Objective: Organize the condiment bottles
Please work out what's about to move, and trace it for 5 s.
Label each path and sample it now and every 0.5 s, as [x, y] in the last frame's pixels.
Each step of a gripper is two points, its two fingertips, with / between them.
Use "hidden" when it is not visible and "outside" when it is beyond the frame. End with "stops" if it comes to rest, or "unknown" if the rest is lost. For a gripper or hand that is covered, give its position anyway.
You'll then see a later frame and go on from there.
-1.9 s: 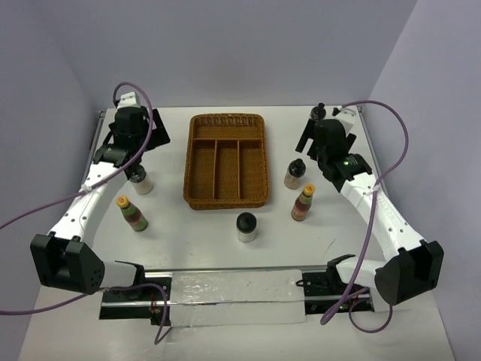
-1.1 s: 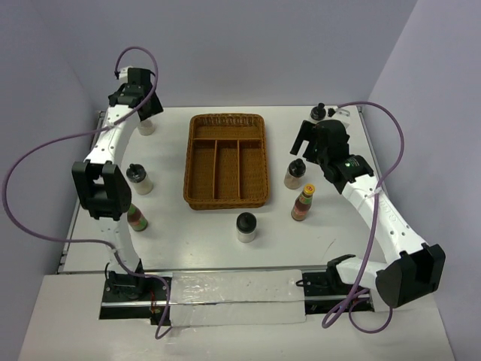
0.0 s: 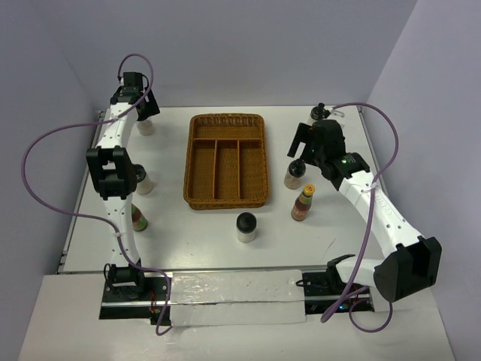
white shaker with black cap: [145, 122] [145, 122] [146, 121] [145, 117] [159, 105] [198, 105] [212, 120] [212, 125] stops
robot's left gripper: [131, 122]/[153, 114] [131, 117]/[152, 111] [133, 116]/[149, 111] [136, 115]/[151, 110] [137, 84]/[155, 80] [194, 97]/[211, 97] [204, 110]/[220, 111] [204, 118]/[219, 119] [202, 121]/[222, 121] [191, 111]/[215, 111] [142, 141]/[168, 134]

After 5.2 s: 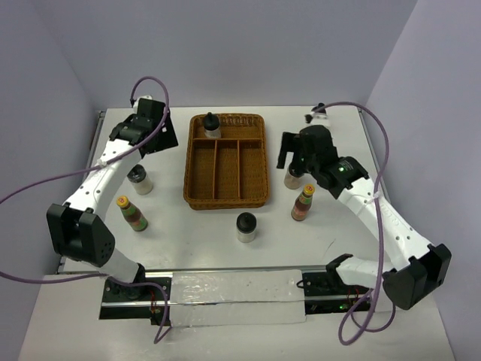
white shaker with black cap: [247, 227] [247, 227] [247, 227] [247, 227] [245, 209] [250, 156] [252, 116] [248, 120] [246, 125] stops
robot's left gripper: [143, 150]/[169, 143] [139, 149]/[166, 141] [136, 143]/[163, 133] stops
robot's right gripper: [279, 157]/[306, 160] [228, 214]/[252, 202] [233, 225]/[257, 215] [235, 227]/[258, 218] [239, 221]/[258, 213] [248, 135]/[269, 134] [243, 112]/[262, 112] [241, 115]/[258, 116] [239, 122]/[256, 123] [240, 95]/[265, 98] [295, 142]/[324, 148]

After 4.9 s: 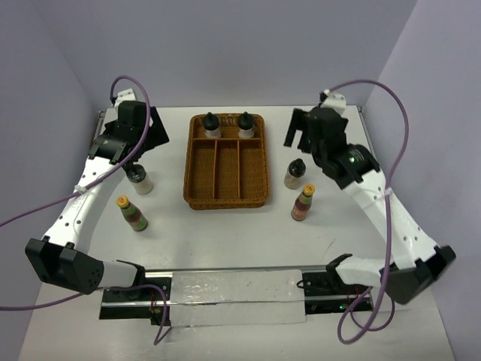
beige spice jar with black cap: [140, 179] [140, 179] [140, 179] [140, 179] [140, 179] [139, 177] [147, 142] [190, 136] [219, 140] [226, 139] [227, 147]
robot's left gripper: [133, 145]/[160, 135] [121, 165]/[148, 154] [121, 180]/[146, 168] [124, 181]/[147, 169] [126, 179]/[146, 167] [127, 177]/[143, 169] [126, 129]/[145, 122] [181, 127]/[199, 125] [209, 133]/[226, 133] [215, 132]/[232, 131] [217, 144]/[233, 143]
robot's right gripper: [291, 133]/[320, 139] [303, 162]/[332, 169] [300, 162]/[329, 169] stops

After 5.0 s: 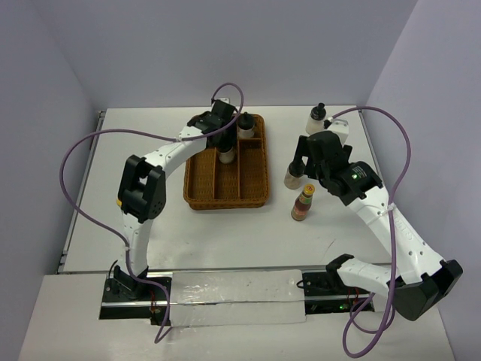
beige spice jar with black cap: [316, 120] [316, 120] [316, 120] [316, 120] [316, 120] [316, 120] [316, 116] [316, 108] [288, 127] [251, 156] [227, 171]
robot's left gripper: [217, 143]/[233, 143] [215, 144]/[238, 145] [197, 116]/[224, 114] [169, 120]/[197, 116] [169, 121]/[198, 118] [172, 124]/[200, 121] [172, 125]/[200, 121] [173, 126]/[201, 123] [165, 124]/[194, 120] [148, 124]/[177, 116] [147, 129]/[175, 121]
robot's right gripper: [298, 162]/[326, 168] [301, 160]/[329, 166] [300, 130]/[326, 139] [306, 117]/[328, 126] [310, 113]/[330, 122] [308, 115]/[329, 122] [310, 113]/[325, 117] [310, 113]/[325, 118] [284, 95]/[303, 97] [238, 158]/[256, 154] [216, 168]/[232, 162]

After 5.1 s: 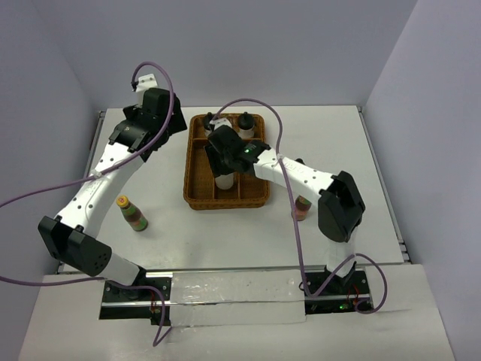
green-label sauce bottle with yellow cap: [132, 214] [132, 214] [132, 214] [132, 214] [132, 214] [132, 214] [132, 214] [132, 214] [129, 179] [173, 133] [197, 135]
robot's left gripper: [147, 130]/[175, 121] [149, 133]/[177, 125] [146, 150]/[173, 142] [115, 190]/[141, 171] [111, 213]/[133, 193] [117, 213]/[134, 198] [117, 209]/[132, 195] [121, 206]/[129, 199] [115, 174]/[126, 168] [158, 119]/[168, 116] [189, 121]/[199, 119]
robot's right gripper: [216, 169]/[232, 163] [218, 175]/[234, 169] [209, 151]/[235, 143] [212, 141]/[239, 133] [213, 146]/[239, 138] [212, 148]/[238, 139] [211, 150]/[237, 142] [211, 152]/[237, 144] [214, 150]/[240, 142] [252, 124]/[283, 122] [300, 150]/[331, 155]

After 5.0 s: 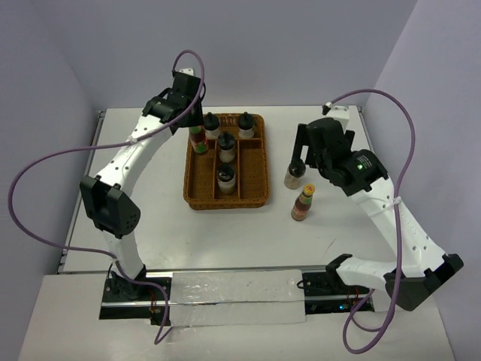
green-label sauce bottle with yellow cap: [197, 135] [199, 146] [199, 147] [199, 147] [199, 147] hidden hidden hidden hidden hidden hidden
red-label sauce bottle with yellow cap: [303, 203] [303, 203] [303, 203] [303, 203] [302, 204] [269, 187] [231, 168] [197, 153] [201, 175] stops
robot's left gripper: [189, 121]/[199, 119] [193, 132]/[202, 131] [190, 134]/[205, 132] [184, 132]/[209, 129] [171, 109]/[198, 103] [155, 107]/[183, 99] [105, 102]/[134, 86] [105, 111]/[134, 95] [106, 115]/[135, 99] [107, 117]/[136, 102] [108, 117]/[137, 102]
robot's right gripper: [300, 150]/[331, 155] [300, 169]/[329, 173] [296, 189]/[322, 194] [297, 184]/[317, 189] [303, 188]/[314, 190] [283, 143]/[295, 143] [214, 125]/[226, 121] [189, 138]/[199, 134] [192, 163]/[201, 158] [190, 162]/[199, 158] [182, 163]/[206, 153]

